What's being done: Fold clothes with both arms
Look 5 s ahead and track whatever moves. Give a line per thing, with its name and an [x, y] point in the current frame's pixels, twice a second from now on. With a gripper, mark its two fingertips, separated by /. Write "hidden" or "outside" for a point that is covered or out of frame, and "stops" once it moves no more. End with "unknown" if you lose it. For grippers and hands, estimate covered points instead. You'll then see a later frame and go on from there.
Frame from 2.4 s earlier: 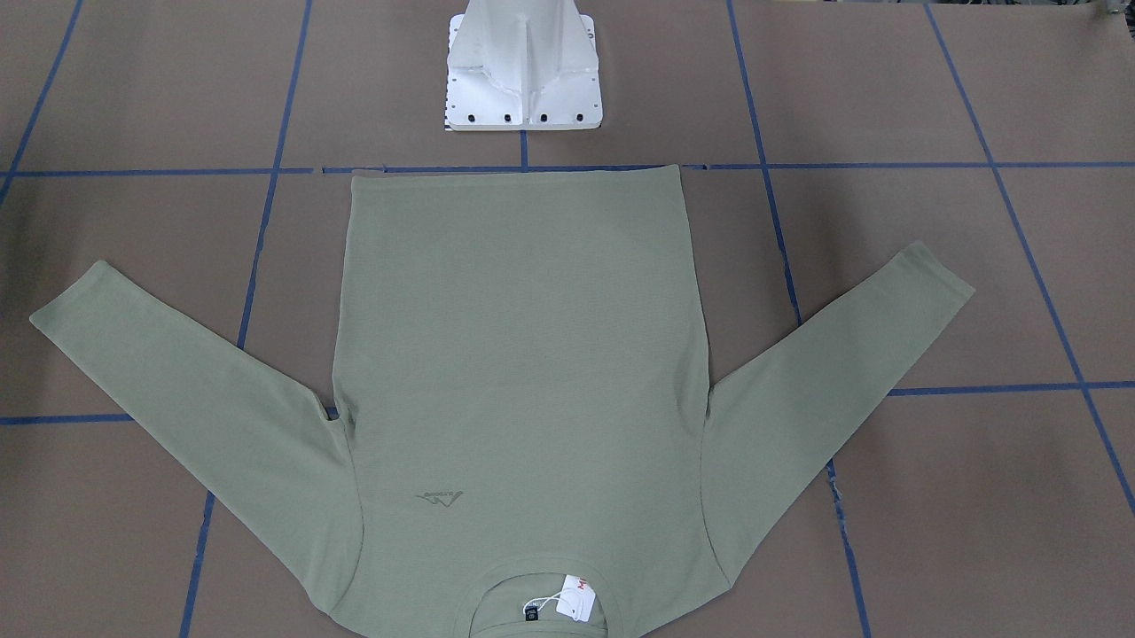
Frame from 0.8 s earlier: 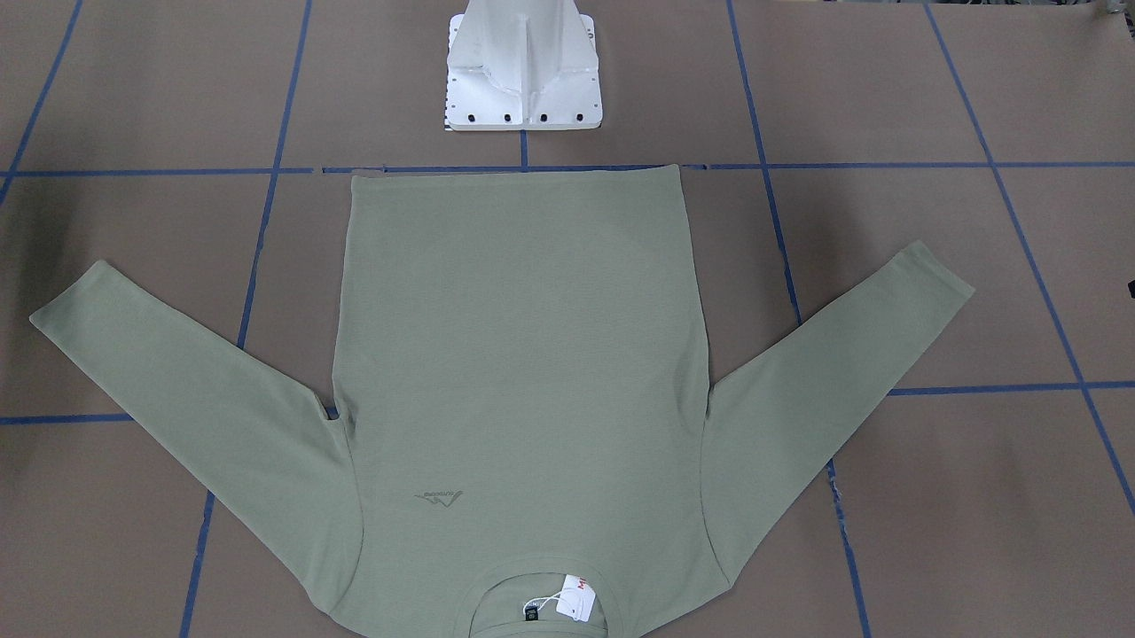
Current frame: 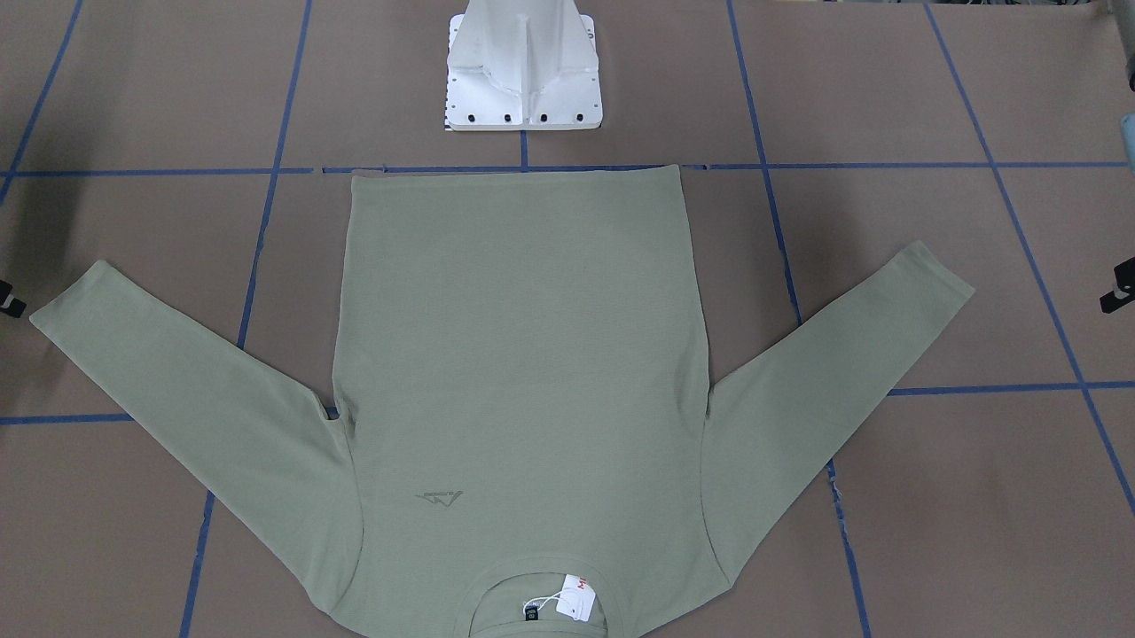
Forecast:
green long-sleeved shirt: [514, 409] [514, 409] [514, 409] [514, 409] [514, 409] [515, 409] [517, 409] [528, 411] [543, 413] [559, 412] [566, 410]
robot's right gripper: [20, 312]/outside [36, 314]/outside [50, 319]/[2, 313] [57, 323]/[14, 318] [53, 324]/[26, 321] [45, 322]/[44, 322] [72, 311]/[70, 311] [171, 321]/[170, 320] [357, 340]/[356, 340] [567, 348]/[565, 347] [684, 354]/[681, 354]

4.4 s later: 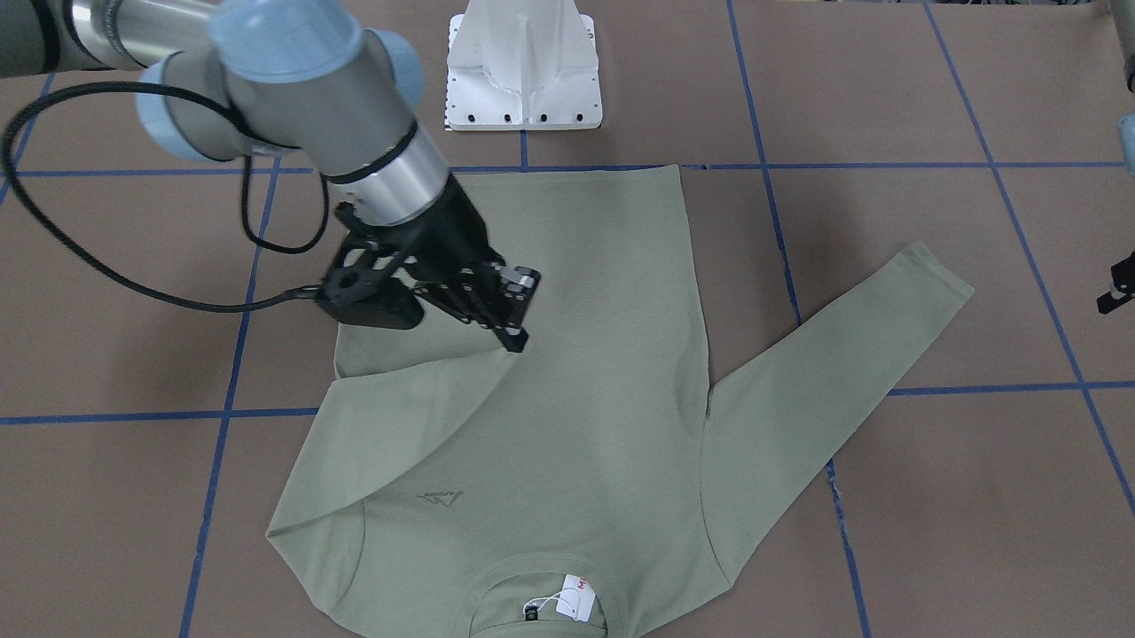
robot's left gripper: outside/[1102, 309] outside/[1101, 310] outside/[1100, 311] outside/[1078, 314] [1075, 308]/[1018, 295] [1027, 286]/[978, 277] [1005, 284]/[960, 275] [986, 288]/[943, 279] [978, 290]/[942, 282] [948, 283]/[947, 283] [905, 271]/[904, 270]
robot's right gripper: [516, 346]/[514, 346] [668, 355]/[666, 355] [701, 368]/[698, 368] [746, 382]/[708, 380] [670, 388]/[601, 376] [505, 398]/[445, 385] [328, 397]/[269, 387] [254, 387]/[196, 381] [251, 387]/[193, 381] [249, 387]/[191, 380] [232, 389]/[175, 382]

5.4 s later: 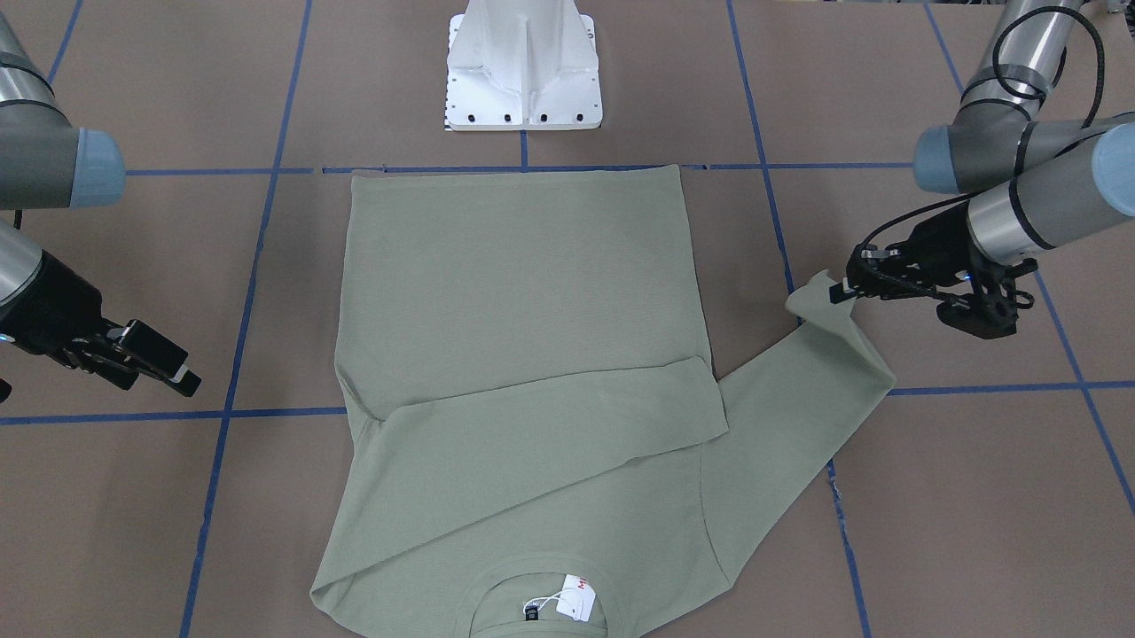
green long-sleeved shirt: [553, 416] [544, 415] [534, 414] stops
robot's left gripper: [832, 299]/[831, 298] [650, 338]/[648, 338] [435, 375]/[433, 374] [375, 397]/[374, 397] [365, 405]/[336, 403] [414, 357]/[348, 348] [535, 317]/[482, 306] [580, 295]/[531, 281] stops
robot's right gripper: [194, 389]/[136, 383] [138, 380]/[81, 372] [76, 347]/[17, 343] [65, 344]/[6, 340] [88, 343]/[31, 338] [248, 313]/[198, 302] [353, 239]/[308, 229] [391, 202]/[349, 191] [391, 192]/[350, 180] stops

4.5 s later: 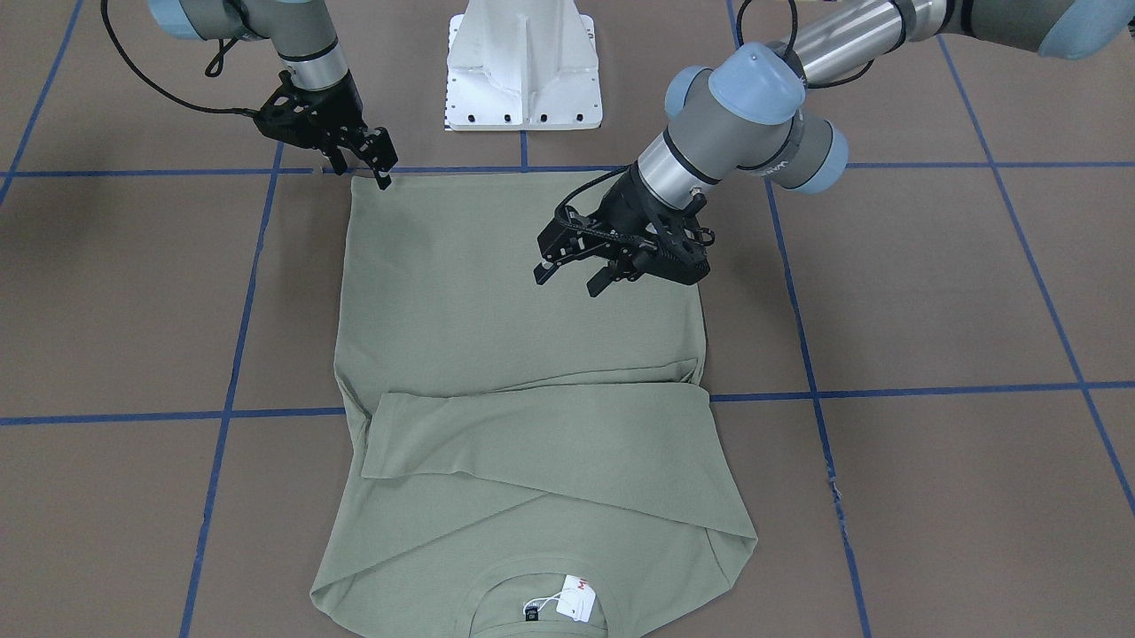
green long-sleeved shirt: [527, 413] [527, 413] [527, 413] [527, 413] [527, 413] [527, 413] [527, 413] [527, 413] [527, 413] [523, 396] [521, 387]
robot's left gripper: [587, 293]/[538, 281] [587, 293]/[538, 281] [588, 294]/[539, 281] [603, 282]/[557, 274] [653, 208]/[610, 211] [674, 168]/[634, 177] [679, 160]/[643, 169] [680, 164]/[649, 172] [670, 170]/[667, 170] [660, 139]/[660, 139] [641, 83]/[641, 83]
robot's right gripper: [385, 188]/[345, 175] [382, 191]/[345, 179] [367, 191]/[356, 187] [361, 184]/[360, 184] [364, 178]/[363, 178] [365, 177]/[364, 176] [364, 176]/[363, 176] [361, 176]/[360, 176] [361, 176]/[360, 175] [349, 156]/[348, 156] [347, 112]/[346, 111]

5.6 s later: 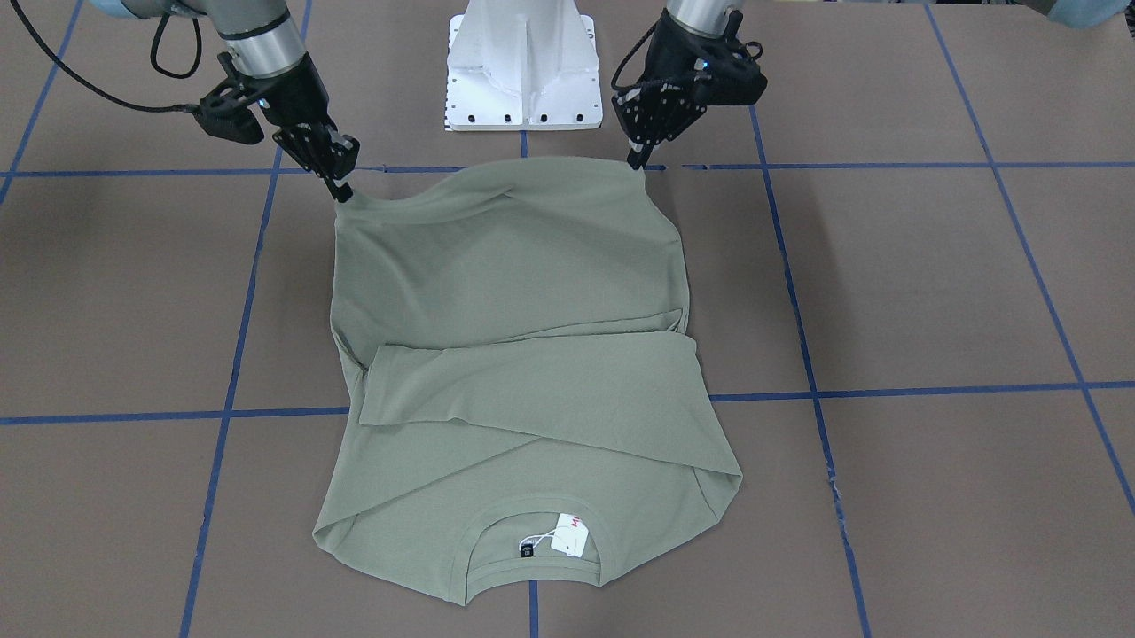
green long-sleeved shirt: [521, 381] [523, 424] [525, 441] stops
robot's left gripper: [635, 170]/[635, 170] [706, 315]/[706, 315] [756, 416]/[755, 416] [751, 472]/[751, 472] [746, 478]/[745, 479] [751, 477]/[746, 478] [769, 464]/[744, 464] [764, 455]/[731, 454] stops
robot's right gripper: [346, 203]/[345, 203] [311, 329]/[310, 328] [289, 428]/[288, 428] [304, 484]/[302, 483] [308, 498]/[305, 497] [323, 503]/[312, 499] [328, 433]/[303, 424] [336, 344]/[302, 329] [353, 330]/[322, 314] [356, 330]/[329, 317] [338, 321]/[337, 321]

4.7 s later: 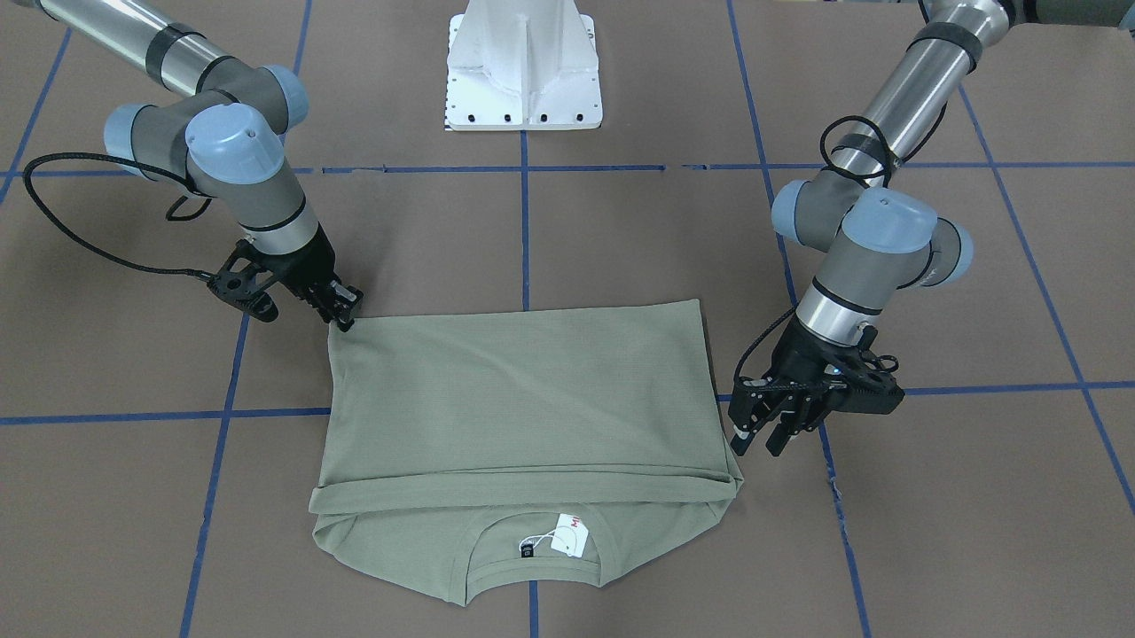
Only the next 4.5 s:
green long-sleeved shirt: [525, 443] [523, 442] [496, 391] [464, 334] [443, 296] [443, 297] [443, 298] [456, 302] [481, 311] [506, 320]
robot's left gripper: [769, 453]/[735, 452] [767, 453]/[735, 452] [755, 423]/[721, 419] [721, 347]/[686, 341] [701, 316]/[667, 313] [670, 275]/[639, 276] [653, 272]/[625, 274] [646, 279]/[633, 281] [656, 294]/[655, 294] [710, 360]/[709, 360]
robot's right gripper: [349, 328]/[331, 319] [338, 316]/[337, 316] [347, 222]/[346, 222] [365, 131]/[364, 130] [383, 100]/[368, 95] [367, 151]/[323, 133] [340, 197]/[298, 177] [340, 204]/[298, 183] stops

